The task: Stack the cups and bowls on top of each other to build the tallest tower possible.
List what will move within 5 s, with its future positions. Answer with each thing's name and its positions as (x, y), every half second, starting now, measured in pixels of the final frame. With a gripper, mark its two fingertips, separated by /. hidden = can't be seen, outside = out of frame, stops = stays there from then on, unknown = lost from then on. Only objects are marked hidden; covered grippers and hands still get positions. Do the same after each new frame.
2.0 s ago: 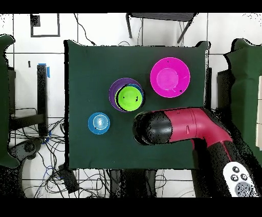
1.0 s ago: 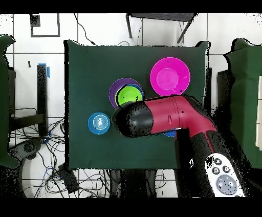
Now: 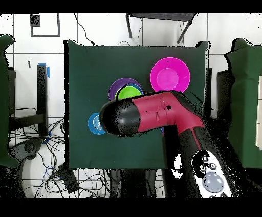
gripper: (133, 114)/(133, 114) (123, 112)/(123, 112) (123, 110)/(123, 110) (125, 110)/(125, 110) (125, 110)/(125, 110) (123, 109)/(123, 109) (124, 107)/(124, 107) (124, 104)/(124, 104) (124, 103)/(124, 103) (123, 100)/(123, 100) (123, 99)/(123, 99)

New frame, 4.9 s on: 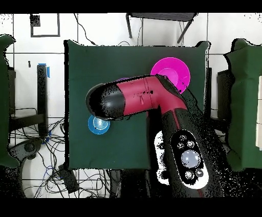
gripper: (123, 99)/(123, 99) (122, 99)/(122, 99) (124, 100)/(124, 100) (125, 98)/(125, 98) (123, 96)/(123, 96) (125, 97)/(125, 97) (124, 98)/(124, 98) (124, 99)/(124, 99) (121, 95)/(130, 97) (123, 95)/(132, 97) (123, 95)/(132, 97)

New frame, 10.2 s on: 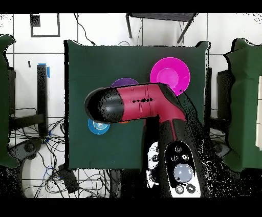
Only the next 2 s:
red cup: (124, 114) (118, 158) hidden hidden hidden

